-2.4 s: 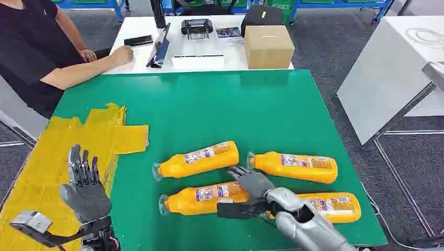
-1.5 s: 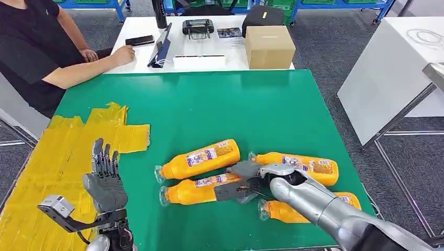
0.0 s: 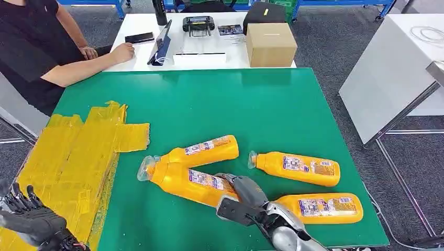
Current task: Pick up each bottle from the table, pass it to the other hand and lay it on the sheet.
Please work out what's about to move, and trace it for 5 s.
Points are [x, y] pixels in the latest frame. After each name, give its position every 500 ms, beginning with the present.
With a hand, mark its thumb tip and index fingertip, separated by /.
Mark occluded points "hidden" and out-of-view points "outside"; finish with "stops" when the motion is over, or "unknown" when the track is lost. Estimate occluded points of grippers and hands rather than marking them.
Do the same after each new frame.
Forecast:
orange juice bottle: [191, 184] [186, 180] [183, 177] [168, 181] [142, 192] [131, 198] [118, 197] [97, 194] [76, 190] [65, 204] [73, 207]
left robot hand: [0, 215]/[3, 186] [61, 204]/[67, 167] [112, 203]/[102, 159] [139, 206]/[113, 163] [147, 206]/[121, 161] [148, 207]/[128, 166] [135, 207]/[120, 170] [114, 205]/[103, 168] [92, 203]/[85, 167] [82, 218]/[84, 182] [88, 223]/[93, 188]
right robot hand: [223, 210]/[215, 175] [213, 211]/[212, 169] [207, 209]/[210, 166] [197, 213]/[196, 170] [180, 222]/[175, 179] [171, 227]/[165, 184] [173, 218]/[169, 173] [179, 201]/[178, 153] [185, 183]/[188, 132] [193, 168]/[189, 118] [193, 158]/[188, 112]
human hand on the right: [130, 44]/[135, 47] [130, 44]/[135, 47] [130, 44]/[135, 47] [130, 44]/[135, 47] [130, 44]/[135, 47] [130, 44]/[135, 47] [135, 39]/[139, 44] [142, 31]/[146, 40] [149, 23]/[153, 35] [106, 44]/[116, 52] [97, 53]/[108, 62]

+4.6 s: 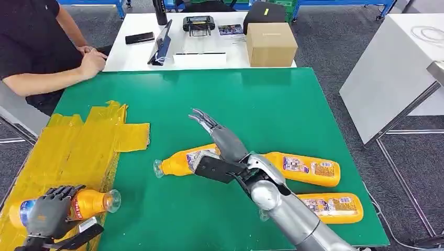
orange juice bottle: [64, 208] [75, 207] [92, 199] [95, 199] [68, 191] [35, 181] [1, 170] [51, 123] [101, 76] [120, 56] [120, 55]
orange juice bottle: [198, 159] [198, 159] [198, 159] [198, 159] [198, 159] [198, 159] [198, 159] [196, 162] [194, 165] [191, 151] [186, 126]
left robot hand: [80, 222]/[84, 187] [90, 223]/[96, 188] [109, 227]/[107, 182] [109, 219]/[100, 172] [101, 205]/[96, 156] [92, 190]/[93, 139] [83, 175]/[90, 123] [85, 171]/[94, 121] [87, 168]/[98, 119] [86, 171]/[96, 125] [84, 178]/[89, 135]
right robot hand: [194, 165]/[189, 116] [192, 157]/[187, 111] [189, 153]/[183, 112] [185, 154]/[180, 114] [194, 161]/[186, 123] [206, 170]/[194, 134] [219, 178]/[203, 144] [217, 181]/[203, 149] [216, 183]/[204, 153] [207, 177]/[204, 143] [193, 165]/[203, 124]
human hand on the right: [94, 49]/[107, 57] [97, 54]/[108, 63] [95, 53]/[105, 62] [82, 57]/[93, 64] outside outside outside outside [117, 69]/[127, 78] [119, 64]/[128, 70] [123, 55]/[129, 58]

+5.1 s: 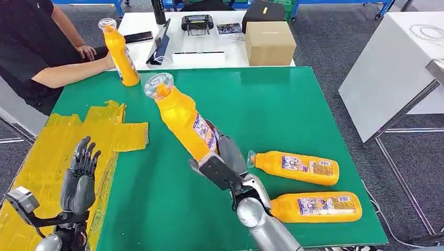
orange juice bottle: [185, 121] [167, 132] [123, 175] [122, 180] [120, 184] [118, 189] [110, 187] [93, 187] [91, 192] [104, 189] [106, 189]
left robot hand: [83, 179]/[87, 137] [115, 187]/[99, 141] [130, 193]/[111, 139] [130, 195]/[112, 146] [130, 197]/[113, 153] [130, 198]/[114, 160] [127, 195]/[112, 159] [117, 196]/[109, 163] [117, 206]/[115, 167] [134, 209]/[123, 166] [96, 208]/[93, 163]
right robot hand: [191, 163]/[203, 121] [179, 171]/[187, 127] [154, 203]/[150, 162] [150, 208]/[147, 165] [146, 213]/[144, 169] [142, 218]/[142, 173] [157, 209]/[158, 160] [198, 198]/[201, 144] [233, 208]/[233, 155] [249, 219]/[243, 167] [285, 234]/[281, 186]
human hand on the right: [123, 53]/[130, 55] [123, 53]/[130, 55] [123, 53]/[130, 55] [123, 53]/[130, 55] [123, 53]/[130, 55] [123, 53]/[130, 55] [123, 53]/[130, 55] [123, 53]/[130, 55] [124, 53]/[130, 56] [125, 53]/[132, 56] [110, 88]/[111, 95]

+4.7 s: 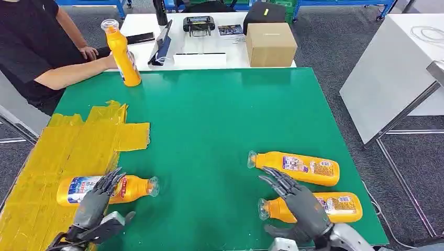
orange juice bottle: [122, 55] [121, 55] [121, 55] [121, 55] [121, 55] [121, 55] [128, 55] [141, 56] [140, 59] [137, 60] [139, 56]
orange juice bottle: [107, 189] [106, 189] [96, 184] [49, 163] [1, 141] [65, 87] [110, 54] [123, 55] [122, 59] [118, 60] [120, 56]
orange juice bottle: [312, 207] [312, 207] [312, 207] [312, 207] [312, 207] [312, 207] [312, 207] [311, 209] [306, 207] [281, 192] [243, 162]
orange juice bottle: [296, 167] [295, 167] [295, 166] [295, 166] [295, 166] [295, 166] [295, 166] [294, 166] [289, 164] [285, 164] [289, 166]
left robot hand: [133, 213]/[121, 168] [71, 204]/[75, 160] [22, 197]/[39, 152] [26, 195]/[46, 146] [31, 194]/[52, 140] [32, 193]/[53, 139] [34, 190]/[56, 137] [39, 183]/[63, 132] [46, 173]/[70, 126] [54, 170]/[73, 125] [82, 173]/[84, 131]
right robot hand: [265, 227]/[259, 177] [298, 239]/[296, 193] [326, 247]/[327, 204] [333, 241]/[333, 199] [340, 234]/[339, 193] [338, 227]/[339, 187] [333, 220]/[336, 183] [324, 220]/[327, 185] [315, 222]/[317, 189] [292, 213]/[294, 180] [252, 192]/[259, 156]
human hand on the right: [126, 53]/[132, 56] [100, 111]/[97, 120] [80, 157]/[69, 171] outside outside outside [107, 66]/[118, 77] [119, 67]/[130, 78] [115, 62]/[124, 72] [109, 54]/[117, 60] [113, 54]/[121, 59]
human hand on the left: [85, 58]/[92, 60] [85, 58]/[92, 61] [85, 59]/[92, 62] [84, 58]/[92, 61] [83, 58]/[91, 60] [82, 57]/[90, 59] [82, 56]/[90, 59] [83, 57]/[91, 60] [79, 61]/[87, 63] [75, 63]/[83, 65] [78, 58]/[86, 60]

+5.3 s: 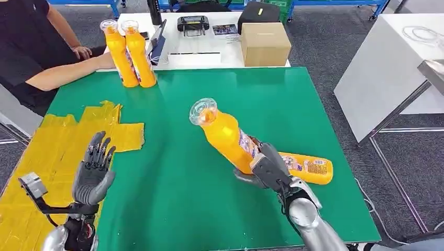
orange juice bottle: [229, 139] [179, 130] [147, 136] [132, 151] [118, 167] [116, 170] [110, 170] [96, 167] [89, 187] [93, 183] [103, 171]
left robot hand: [112, 173]/[101, 132] [140, 179]/[131, 131] [144, 179]/[129, 138] [142, 181]/[131, 142] [140, 184]/[136, 144] [139, 185]/[134, 150] [131, 183]/[121, 153] [113, 178]/[94, 148] [104, 200]/[103, 169] [111, 196]/[108, 157] [108, 193]/[105, 153]
right robot hand: [234, 172]/[248, 137] [192, 166]/[206, 130] [164, 176]/[178, 138] [152, 189]/[162, 150] [144, 202]/[147, 163] [142, 205]/[144, 165] [152, 199]/[155, 156] [177, 180]/[182, 135] [196, 161]/[190, 126] [196, 154]/[189, 121] [194, 149]/[186, 116]

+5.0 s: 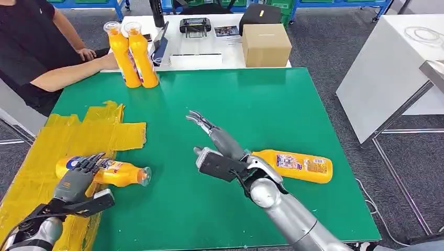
orange juice bottle: [103, 171] [99, 183] [94, 179] [50, 157] [23, 90] [88, 52] [109, 55] stops
orange juice bottle: [289, 166] [290, 166] [291, 165] [291, 165] [291, 165] [291, 165] [291, 165] [291, 164] [291, 163] [275, 154] [254, 142]
left robot hand: [108, 193]/[105, 153] [105, 195]/[97, 153] [102, 183]/[75, 139] [76, 185]/[61, 137] [61, 185]/[61, 136] [62, 181]/[64, 134] [60, 176]/[65, 132] [54, 174]/[66, 128] [56, 168]/[71, 123] [55, 167]/[77, 127] [51, 168]/[81, 133]
right robot hand: [194, 149]/[186, 116] [193, 156]/[187, 121] [203, 190]/[203, 142] [240, 219]/[239, 169] [260, 210]/[262, 165] [295, 176]/[305, 144] [301, 174]/[310, 144] [305, 179]/[307, 147] [309, 183]/[308, 151] [292, 178]/[295, 147] [267, 171]/[275, 141]
human hand on the right: [117, 53]/[125, 59] [94, 66]/[95, 75] [68, 149]/[49, 175] [38, 137]/[29, 166] [26, 87]/[41, 106] [88, 68]/[100, 77] [105, 66]/[117, 75] [110, 58]/[119, 64] stops

